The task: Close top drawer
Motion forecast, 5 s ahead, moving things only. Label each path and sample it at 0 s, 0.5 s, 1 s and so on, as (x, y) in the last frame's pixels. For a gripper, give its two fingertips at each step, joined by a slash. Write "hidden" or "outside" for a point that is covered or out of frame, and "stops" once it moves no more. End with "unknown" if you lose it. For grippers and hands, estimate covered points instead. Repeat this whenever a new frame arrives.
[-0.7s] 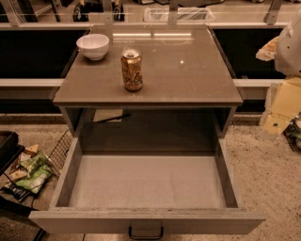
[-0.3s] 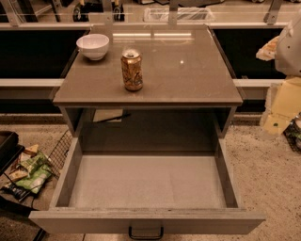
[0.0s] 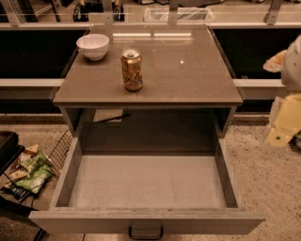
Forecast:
grey top drawer with black handle: (148, 175) (148, 175) (148, 175) (148, 175) (148, 175) (148, 175) (148, 175) (148, 175) (148, 169) (148, 158) (148, 145)
robot gripper with yellow fingers: (265, 67)/(272, 145) (277, 111)/(270, 194) (275, 154)/(266, 218) (264, 196)/(261, 229) (254, 239)/(256, 239) (253, 239)/(255, 239) (232, 239)/(234, 239) (203, 239)/(205, 239) (186, 238)/(188, 239) (177, 232)/(178, 237) (173, 215)/(174, 220)

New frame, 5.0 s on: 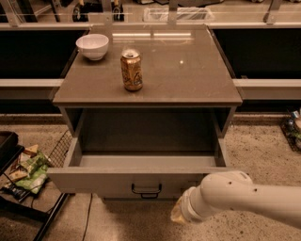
grey top drawer with black handle: (148, 145) (148, 136) (148, 130) (148, 126) (148, 122) (148, 121) (148, 120) (148, 119) (148, 114) (148, 111) (148, 111)
robot gripper with yellow fingers: (173, 215)/(174, 220) (172, 203)/(173, 207) (170, 190)/(171, 195) (168, 178)/(168, 183) (165, 166)/(166, 170) (167, 156)/(167, 161) (167, 154)/(167, 159) (168, 151)/(167, 163) (172, 141)/(168, 175) (173, 135)/(167, 180) (173, 151)/(170, 176)

